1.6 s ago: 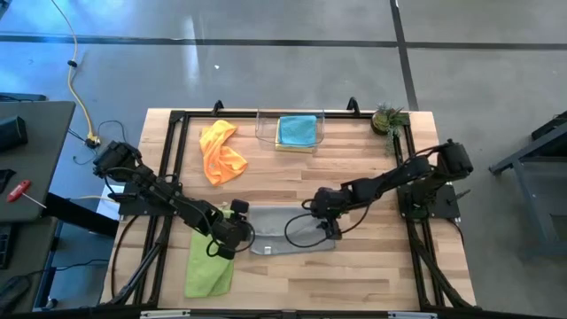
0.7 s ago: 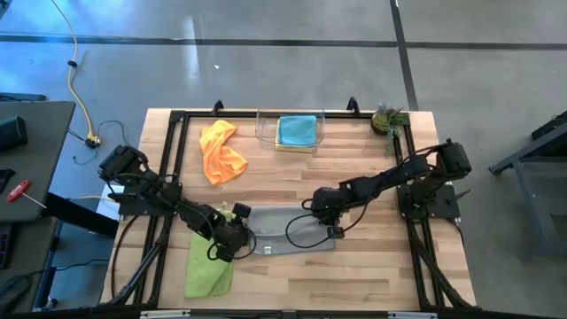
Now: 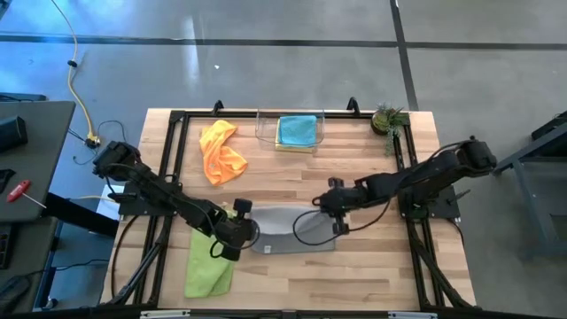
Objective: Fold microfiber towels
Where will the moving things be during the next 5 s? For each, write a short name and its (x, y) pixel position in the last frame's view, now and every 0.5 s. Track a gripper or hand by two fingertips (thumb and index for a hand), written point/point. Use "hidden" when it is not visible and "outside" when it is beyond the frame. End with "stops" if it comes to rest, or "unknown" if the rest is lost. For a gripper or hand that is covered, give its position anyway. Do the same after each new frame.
robot's left gripper: (253, 232)/(253, 232) (253, 240)/(253, 240) (254, 240)/(254, 240) (256, 239)/(256, 239) (256, 237)/(256, 237) (257, 225)/(257, 225) (264, 189)/(264, 189) (262, 206)/(262, 206) (256, 230)/(256, 230) (254, 241)/(254, 241) (253, 246)/(253, 246)
robot's right gripper: (322, 213)/(322, 212) (327, 226)/(327, 226) (332, 240)/(331, 231) (326, 246)/(326, 234) (326, 245)/(326, 240) (329, 231)/(329, 231) (333, 188)/(333, 188) (333, 201)/(333, 201) (333, 226)/(333, 226) (336, 237)/(336, 237) (336, 246)/(336, 246)

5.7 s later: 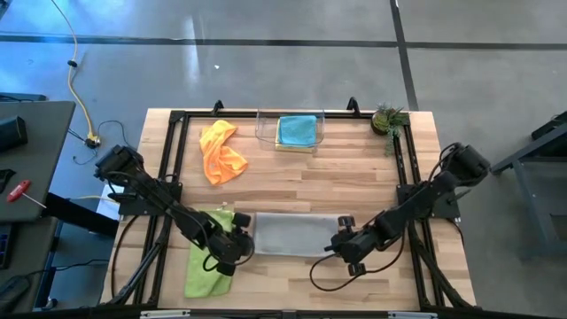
gray microfiber towel: (296, 235) (297, 234) (297, 234) (301, 230) (303, 227) (304, 227) (304, 227) (306, 216) stops
robot's left gripper: (252, 245)/(250, 251) (261, 238)/(261, 239) (271, 216)/(271, 216) (270, 218)/(270, 218) (271, 227)/(271, 227) (268, 225)/(268, 225) (271, 219)/(271, 219) (265, 213)/(265, 213) (267, 216)/(267, 216) (275, 238)/(275, 238) (278, 247)/(278, 247)
robot's right gripper: (337, 257)/(336, 248) (327, 238)/(327, 237) (327, 218)/(327, 218) (329, 205)/(329, 205) (333, 191)/(333, 191) (327, 224)/(327, 224) (338, 221)/(338, 221) (339, 195)/(339, 195) (329, 202)/(329, 202) (324, 224)/(324, 224) (336, 208)/(336, 208)

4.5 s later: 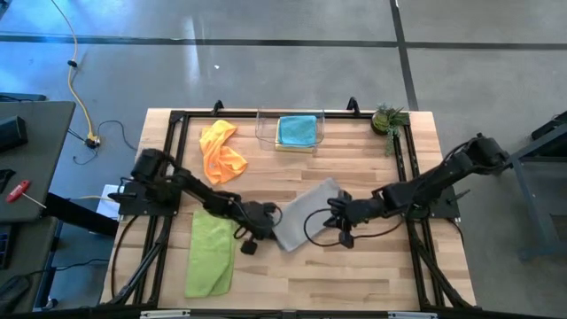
passerby's hand: outside outside outside outside outside outside (58, 66)/(51, 73) (75, 64)/(70, 71) (92, 62)/(89, 69) (193, 15)/(189, 22) (268, 11)/(263, 18)
robot's left gripper: (276, 240)/(276, 240) (278, 246)/(278, 246) (272, 223)/(272, 223) (278, 238)/(278, 238) (272, 242)/(272, 242) (268, 243)/(268, 243) (272, 239)/(272, 239) (279, 240)/(279, 242) (293, 246)/(291, 257) (300, 247)/(299, 256) (299, 243)/(299, 246)
robot's right gripper: (324, 225)/(324, 225) (337, 206)/(337, 206) (338, 196)/(338, 196) (327, 178)/(327, 178) (320, 199)/(320, 199) (306, 230)/(306, 230) (315, 242)/(315, 242) (327, 230)/(327, 230) (327, 242)/(327, 239) (327, 250)/(327, 240) (327, 249)/(327, 239)

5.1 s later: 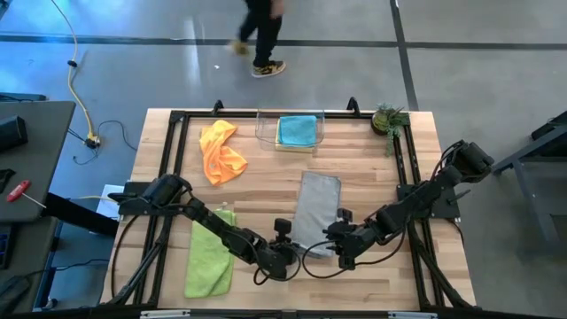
robot's left gripper: (299, 244)/(299, 245) (298, 241)/(298, 241) (290, 235)/(290, 235) (284, 240)/(286, 243) (273, 240)/(273, 243) (262, 241)/(262, 241) (260, 224)/(260, 224) (262, 233)/(262, 233) (280, 246)/(278, 255) (282, 240)/(282, 244) (281, 234)/(281, 234)
robot's right gripper: (327, 249)/(326, 239) (324, 254)/(324, 244) (327, 262)/(326, 252) (325, 261)/(324, 252) (324, 263)/(322, 253) (319, 259)/(317, 251) (313, 250)/(313, 250) (305, 251)/(305, 251) stops

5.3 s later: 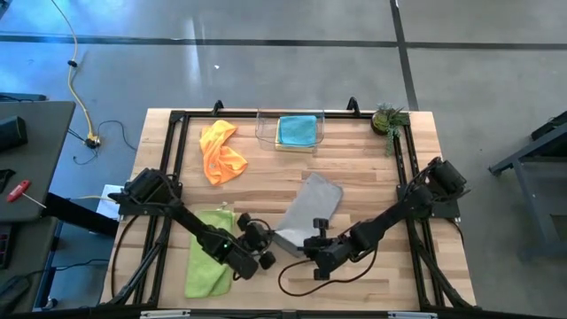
gray microfiber towel: (309, 215) (306, 216) (304, 217) (304, 218) (304, 220) (307, 224) (307, 224) (311, 209) (313, 203) stops
robot's left gripper: (276, 230)/(276, 230) (269, 226)/(269, 226) (270, 238)/(271, 238) (267, 243)/(269, 251) (264, 262)/(264, 266) (270, 257)/(270, 257) (277, 238)/(277, 238) (275, 240)/(275, 240) (281, 238)/(281, 238) stops
robot's right gripper: (304, 251)/(304, 251) (300, 257)/(300, 251) (302, 240)/(302, 239) (302, 238)/(302, 238) (312, 242)/(312, 242) (320, 239)/(320, 239) (323, 197)/(323, 197) (325, 181)/(325, 181) (320, 184)/(320, 184) (321, 244)/(321, 235) (319, 247)/(318, 238)

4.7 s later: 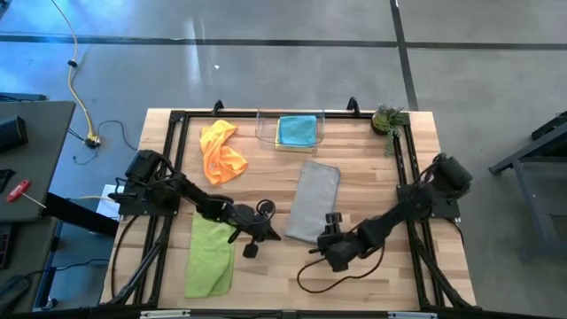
gray microfiber towel: (313, 203) (313, 204) (315, 212) (316, 216) (317, 217) (317, 217) (314, 217) (311, 216) (308, 216) stops
robot's left gripper: (280, 240)/(280, 240) (281, 237)/(281, 237) (292, 220)/(292, 220) (282, 245)/(279, 252) (294, 247)/(290, 260) (296, 246)/(295, 252) (293, 245)/(293, 245) (293, 236)/(293, 236) (297, 205)/(297, 205) (299, 194)/(299, 194) (296, 194)/(298, 200)
robot's right gripper: (322, 246)/(321, 236) (320, 245)/(319, 241) (320, 248)/(320, 248) (320, 246)/(320, 246) (319, 243)/(319, 243) (318, 243)/(318, 243) (327, 254)/(327, 254) (328, 251)/(328, 251) (331, 214)/(331, 214) (329, 202)/(329, 202) (329, 201)/(331, 196)

